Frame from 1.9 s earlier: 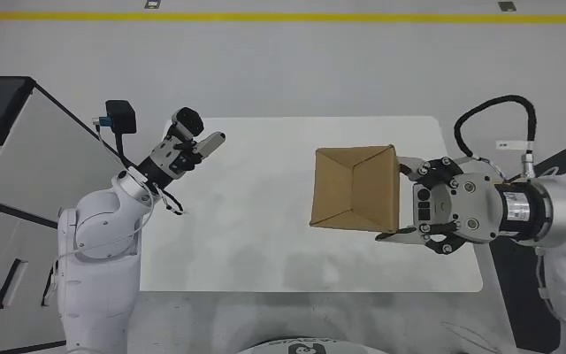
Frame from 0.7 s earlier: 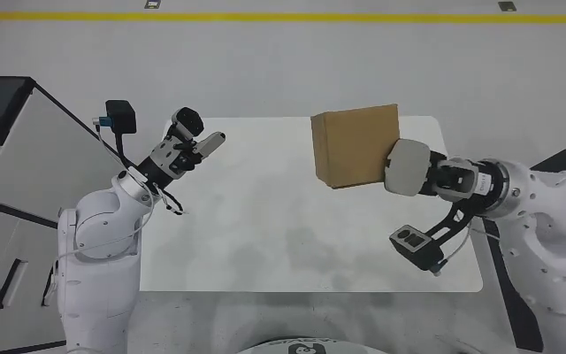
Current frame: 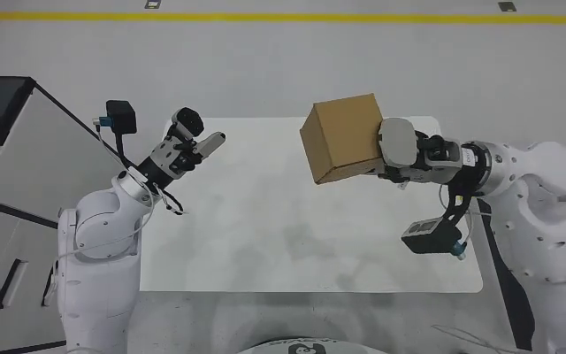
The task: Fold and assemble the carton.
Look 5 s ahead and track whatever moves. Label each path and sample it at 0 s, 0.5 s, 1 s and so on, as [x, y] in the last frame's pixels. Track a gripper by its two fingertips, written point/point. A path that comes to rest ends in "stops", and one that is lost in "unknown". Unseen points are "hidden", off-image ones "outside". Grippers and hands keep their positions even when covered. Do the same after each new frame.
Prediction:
brown cardboard box: [343, 138] [356, 127] [341, 136] [355, 136] [353, 133] [339, 129] [320, 131] [294, 141] [277, 150] [283, 153] [293, 150]
robot's right gripper: [348, 163]/[381, 135] [364, 165]/[395, 91] [357, 173]/[376, 94] [387, 186]/[389, 94] [378, 200]/[362, 118] [364, 152]/[326, 119] [346, 154]/[306, 133] [316, 148]/[281, 147] [311, 158]/[269, 165] [335, 150]/[276, 165] [349, 142]/[281, 166]

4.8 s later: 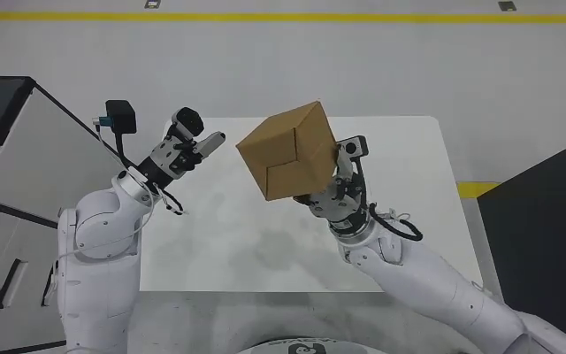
brown cardboard box: [289, 152] [300, 147] [311, 143] [319, 145] [316, 174] [302, 200] [336, 204] [351, 194] [354, 191] [338, 180] [313, 159]
robot's right gripper: [335, 150]/[274, 167] [363, 136]/[293, 164] [369, 135]/[299, 163] [368, 140]/[295, 155] [372, 171]/[301, 169] [356, 205]/[303, 181] [369, 236]/[347, 179] [362, 224]/[361, 169] [366, 213]/[377, 167] [343, 195]/[356, 155] [317, 176]/[326, 140]

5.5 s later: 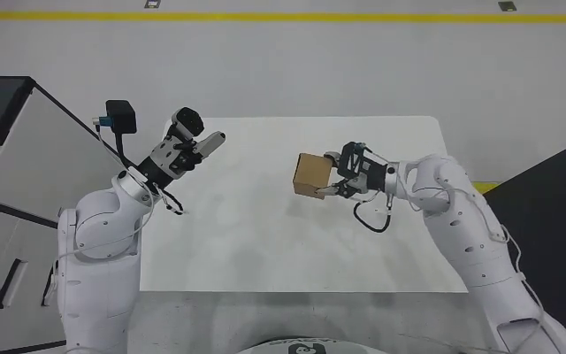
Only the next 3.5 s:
brown cardboard box: [312, 176] [310, 188] [314, 188] [317, 189] [318, 192] stops
robot's right gripper: [316, 191]/[325, 158] [314, 203]/[320, 170] [319, 198]/[328, 169] [319, 204]/[328, 175] [320, 207]/[328, 179] [321, 209]/[331, 177] [325, 210]/[338, 165] [356, 193]/[375, 145]

